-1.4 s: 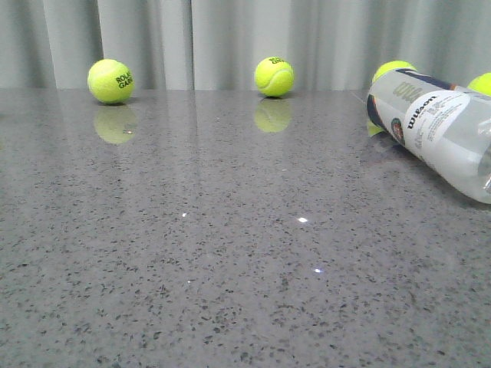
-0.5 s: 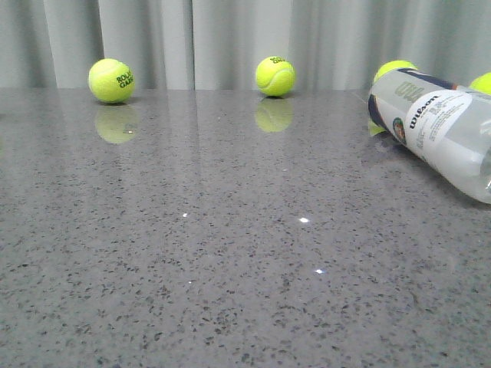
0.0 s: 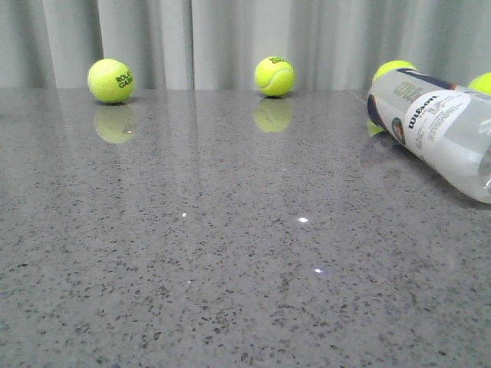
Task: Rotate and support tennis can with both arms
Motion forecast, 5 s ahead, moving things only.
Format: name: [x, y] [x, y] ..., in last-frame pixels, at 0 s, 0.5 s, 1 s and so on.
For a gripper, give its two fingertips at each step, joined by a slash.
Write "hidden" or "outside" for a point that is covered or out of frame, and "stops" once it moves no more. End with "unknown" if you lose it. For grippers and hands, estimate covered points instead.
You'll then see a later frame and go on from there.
white tennis ball can: [445, 130] [446, 130] [447, 129] [429, 122] [337, 90] [294, 99] [291, 118] [291, 124] [296, 146] [297, 155] [293, 141]
robot's right gripper: outside outside [466, 119]/outside [452, 153]/outside [357, 102]/[373, 90] [311, 164]/[311, 138] [311, 170]/[310, 139] [329, 94]/[329, 71] [347, 25]/[347, 25] outside outside

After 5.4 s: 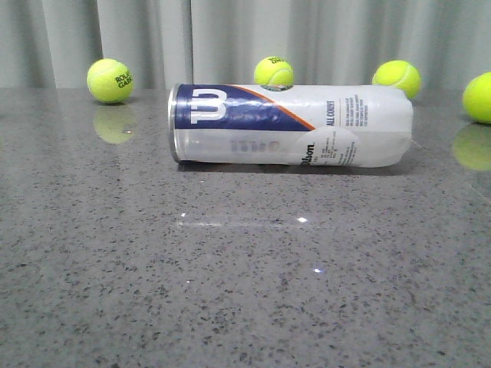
white tennis ball can: [290, 125] [289, 122] [294, 140] [286, 114] [270, 59] [240, 20] [156, 44] [147, 51] [158, 52] [163, 52] [163, 52]
robot's left gripper: outside outside [82, 84]/[116, 50] [243, 157]/[268, 114] [289, 46]/[291, 40] outside outside outside outside outside outside

